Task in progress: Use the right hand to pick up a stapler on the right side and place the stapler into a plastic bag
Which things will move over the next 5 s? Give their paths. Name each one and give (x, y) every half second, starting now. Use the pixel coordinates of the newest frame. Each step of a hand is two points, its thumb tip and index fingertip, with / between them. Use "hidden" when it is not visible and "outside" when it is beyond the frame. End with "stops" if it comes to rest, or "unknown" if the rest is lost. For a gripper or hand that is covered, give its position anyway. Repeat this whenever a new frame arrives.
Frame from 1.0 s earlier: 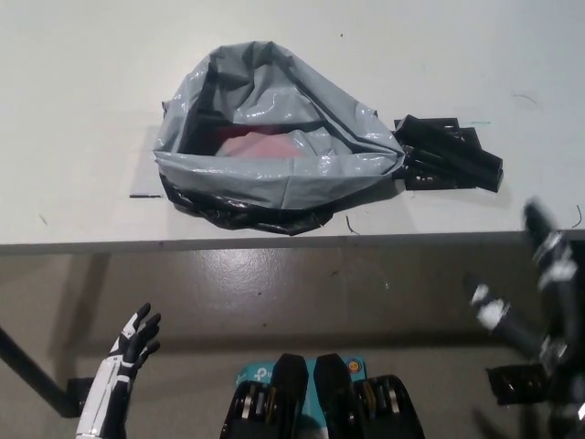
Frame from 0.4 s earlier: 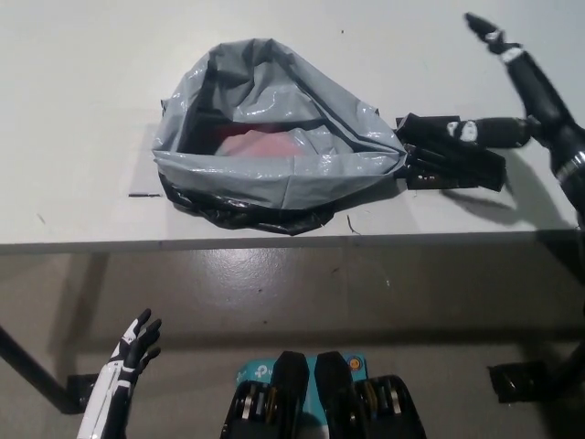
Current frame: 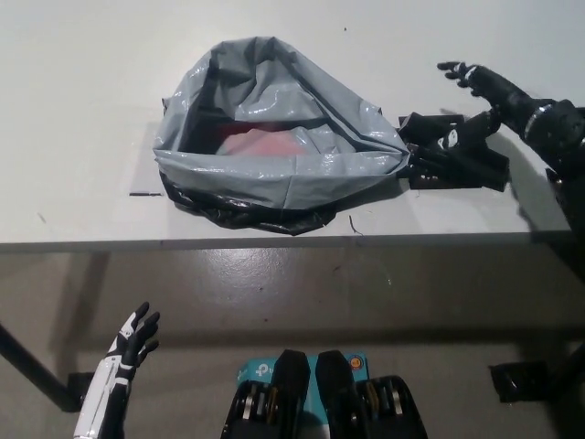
black stapler: (452, 153) (452, 153) (452, 152) (464, 151) (486, 147) (492, 135) (474, 55) (401, 6) (298, 67) (291, 96) (305, 91)
left hand: (157, 343)/(158, 314) (157, 339)/(159, 310) (158, 329)/(161, 302) (161, 316)/(162, 287) (168, 316)/(163, 286) (170, 316)/(166, 286) (168, 315)/(167, 288) (168, 316)/(171, 290) (172, 316)/(177, 291) (176, 314)/(183, 290) (183, 315)/(190, 291)
right hand: (433, 147)/(439, 66) (442, 187)/(441, 123) (433, 165)/(446, 129) (436, 139)/(460, 123) (471, 127)/(492, 122) (494, 103)/(507, 97) (483, 22)/(493, 20) (410, 0)/(424, 0) (279, 47)/(299, 38) (253, 84)/(279, 58) (269, 85)/(286, 50)

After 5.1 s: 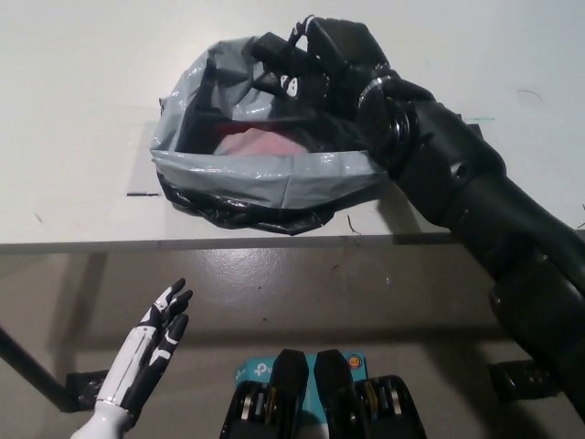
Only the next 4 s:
black stapler: (308, 89) (274, 71) (218, 151) stops
left hand: (185, 316)/(191, 292) (197, 306)/(207, 281) (199, 307)/(207, 282) (200, 308)/(208, 282) (196, 306)/(207, 285) (189, 305)/(200, 284) (178, 307)/(184, 279) (167, 311)/(171, 284) (165, 336)/(169, 306)
right hand: (273, 84)/(288, 48) (240, 73)/(247, 32) (200, 125)/(192, 42) (246, 93)/(236, 7) (301, 106)/(309, 0) (374, 224)/(401, 118) (433, 324)/(481, 251) (456, 341)/(508, 273) (453, 363)/(505, 305)

